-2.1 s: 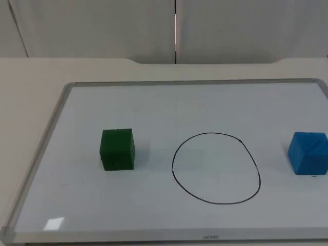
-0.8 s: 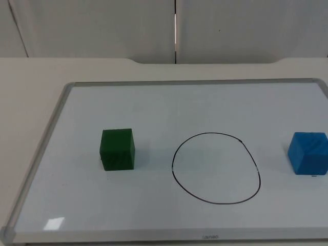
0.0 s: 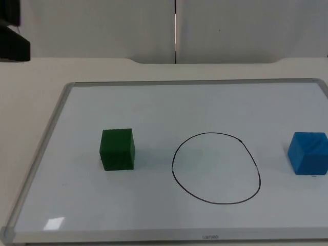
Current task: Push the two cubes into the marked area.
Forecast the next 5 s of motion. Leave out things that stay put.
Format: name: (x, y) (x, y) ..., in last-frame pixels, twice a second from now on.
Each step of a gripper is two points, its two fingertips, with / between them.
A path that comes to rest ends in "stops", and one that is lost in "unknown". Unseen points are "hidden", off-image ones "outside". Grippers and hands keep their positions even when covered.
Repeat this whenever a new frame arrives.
green cube: (117, 149) (117, 149) (117, 149) (117, 149) (117, 149) (119, 149) (129, 151) (139, 152) (150, 153) (162, 154) (175, 155)
robot's left gripper: (19, 50)/(19, 50) (72, 104)/(72, 104) (76, 116)/(76, 116) (87, 118)/(87, 118) (87, 118)/(87, 118) (58, 134)/(58, 134) (91, 144)/(91, 144) (118, 151)/(118, 151) (127, 161)/(127, 161) (134, 160)/(134, 160) (160, 158)/(160, 158)

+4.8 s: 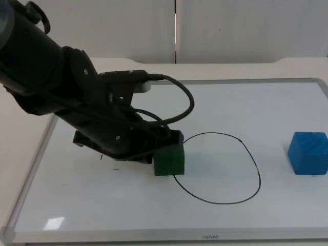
green cube: (169, 154) (183, 155) (196, 154) (204, 151) stops
robot's left gripper: (147, 159)/(147, 159) (165, 160)/(165, 160) (177, 161)/(177, 161) (185, 151)/(185, 151) (153, 81)/(153, 81) outside outside stops

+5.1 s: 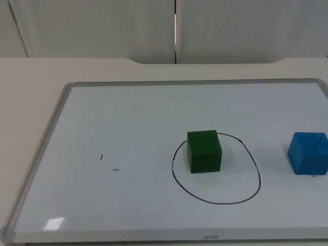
blue cube: (310, 153) (310, 153) (310, 153) (310, 153) (310, 153) (306, 153) (295, 156) (282, 159) (277, 160) (259, 157) (248, 152)
robot's right gripper: outside outside outside outside outside outside (321, 154)/(322, 154) (309, 160)/(310, 160) (301, 162)/(302, 162) (288, 174)/(289, 174) (272, 165)/(273, 165)

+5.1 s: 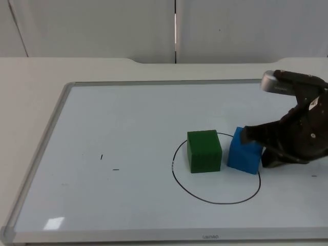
green cube: (204, 151) (204, 151) (203, 152) (200, 153) stops
blue cube: (246, 151) (246, 149) (242, 150) (236, 152) (231, 154) stops
robot's right gripper: (271, 162)/(272, 162) (271, 145)/(271, 145) (261, 140)/(261, 140) (247, 132)/(247, 132) (253, 139)/(253, 139) outside outside stops

